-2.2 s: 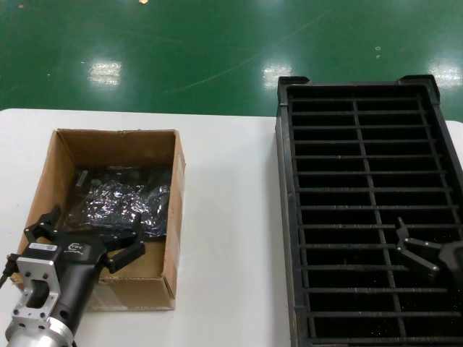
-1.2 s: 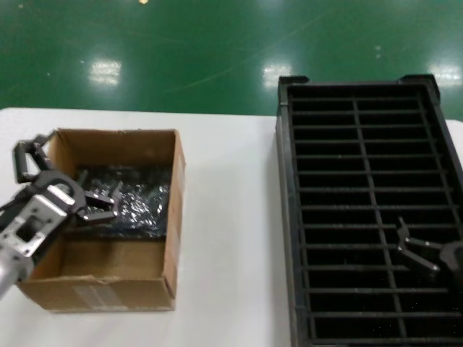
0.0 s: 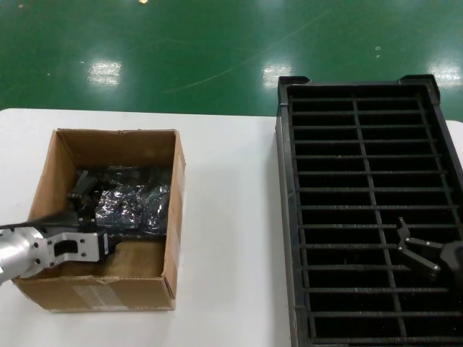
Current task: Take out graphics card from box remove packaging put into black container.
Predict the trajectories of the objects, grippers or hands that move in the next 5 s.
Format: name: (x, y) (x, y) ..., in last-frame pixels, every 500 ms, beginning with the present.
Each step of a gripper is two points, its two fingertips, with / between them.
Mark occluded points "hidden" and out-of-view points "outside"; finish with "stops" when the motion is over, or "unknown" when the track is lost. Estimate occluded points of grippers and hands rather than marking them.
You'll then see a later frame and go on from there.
translucent anti-static bag: (121, 200) (121, 200) (121, 196) (116, 187) (105, 158) (115, 141) (135, 153) (144, 170) (150, 178) (152, 175) (152, 172)
graphics card: (119, 203) (119, 203) (119, 200) (115, 192) (105, 164) (114, 148) (133, 161) (143, 178) (148, 185) (150, 182) (150, 178)
robot's left gripper: (111, 187)/(117, 240) (113, 195)/(116, 226) (113, 199)/(114, 213) (109, 185)/(110, 190) (92, 130)/(93, 134) (89, 98)/(91, 103) (141, 146)/(142, 151) stops
robot's right gripper: (403, 220)/outside (403, 220)/outside (403, 220)/outside (403, 220)/outside (403, 220)/outside (403, 220)/outside (403, 220)/outside (390, 188)/outside (281, 168)/(345, 137) (252, 191)/(294, 162) (249, 188)/(270, 170)

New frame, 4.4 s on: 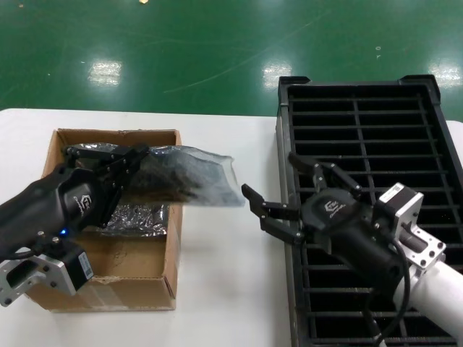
robot's right gripper: (252, 189)/(297, 159) (251, 190)/(275, 170) (231, 190)/(238, 183) (217, 195)/(220, 192) (193, 208)/(196, 205) (198, 191)/(201, 188) (205, 188)/(208, 185) (192, 195)/(196, 190) (184, 202)/(196, 186) (169, 205)/(193, 178) (171, 193)/(190, 176)

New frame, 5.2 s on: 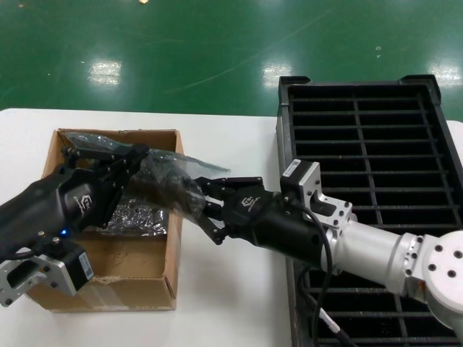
translucent anti-static bag: (147, 175) (153, 182) (155, 182) (157, 179) (160, 175) (165, 168) (169, 161) stops
graphics card: (148, 181) (156, 191) (167, 190) (174, 185) (198, 176) (247, 166) (295, 155) (344, 197) (356, 244) (364, 270) (367, 278)
robot's right gripper: (177, 191)/(188, 180) (189, 184)/(195, 178) (204, 186)/(209, 181) (218, 169)/(223, 163) (200, 182)/(205, 175) (227, 160)/(233, 153) (327, 142)/(333, 135) (388, 183)/(392, 174) (380, 237)/(381, 227) (380, 252)/(380, 243) (384, 266)/(383, 256)

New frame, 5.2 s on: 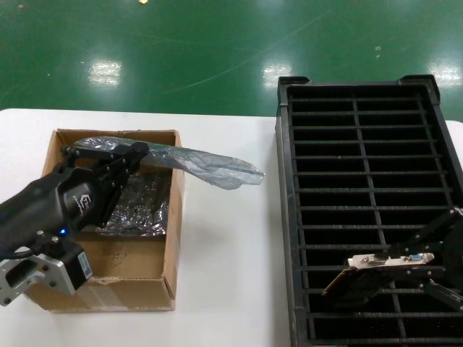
translucent anti-static bag: (171, 160) (171, 160) (171, 160) (171, 160) (171, 160) (171, 160) (171, 160) (171, 160) (171, 160) (218, 139) (228, 177)
graphics card: (366, 279) (368, 292) (370, 305) (370, 312) (367, 318) (363, 324) (351, 326) stops
robot's left gripper: (142, 148)/(144, 153) (142, 148)/(144, 153) (142, 148)/(144, 153) (142, 148)/(144, 153) (142, 148)/(144, 153) (142, 148)/(144, 153) (142, 148)/(144, 153) (142, 148)/(144, 153) (142, 148)/(144, 153) (170, 132)/(172, 137) (212, 208)/(215, 211)
robot's right gripper: (384, 268)/(384, 259) (385, 279)/(384, 269) (394, 302)/(392, 292) (386, 302)/(384, 292) (381, 309)/(379, 299) (377, 321)/(376, 311) (369, 319)/(368, 308) (349, 265)/(352, 232) (393, 147)/(441, 119) (396, 153)/outside (395, 156)/outside

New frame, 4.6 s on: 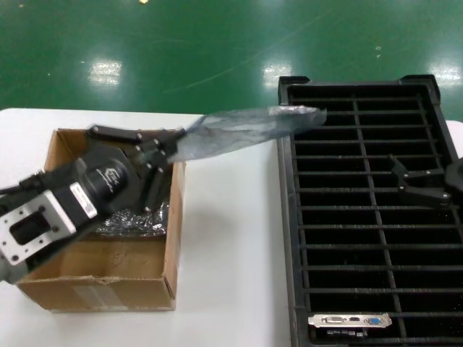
translucent anti-static bag: (230, 133) (227, 188) (223, 228) (211, 207) (200, 185) (214, 195) (223, 202) stops
robot's left gripper: (181, 137)/(184, 141) (217, 220)/(220, 223) (201, 235)/(204, 236) (170, 153)/(177, 155) (149, 64)/(180, 77) (116, 21)/(175, 65) (117, 42)/(194, 95) (112, 72)/(192, 116) (97, 110)/(177, 140) (77, 162)/(155, 178) (64, 206)/(140, 213)
robot's right gripper: (396, 154)/outside (395, 156)/outside (395, 156)/outside (395, 156)/outside (395, 156)/outside (393, 157)/outside (388, 164)/outside (388, 172)/outside (393, 185)/outside (400, 204)/outside (405, 220)/outside

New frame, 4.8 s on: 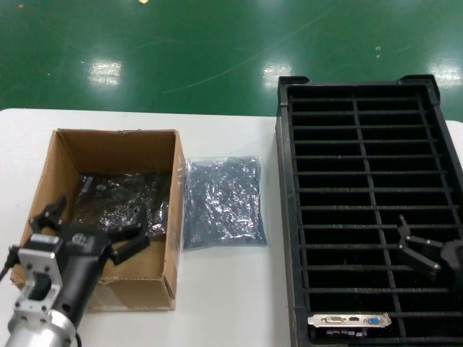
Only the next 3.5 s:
robot's left gripper: (66, 197)/(143, 206) (63, 207)/(140, 214) stops

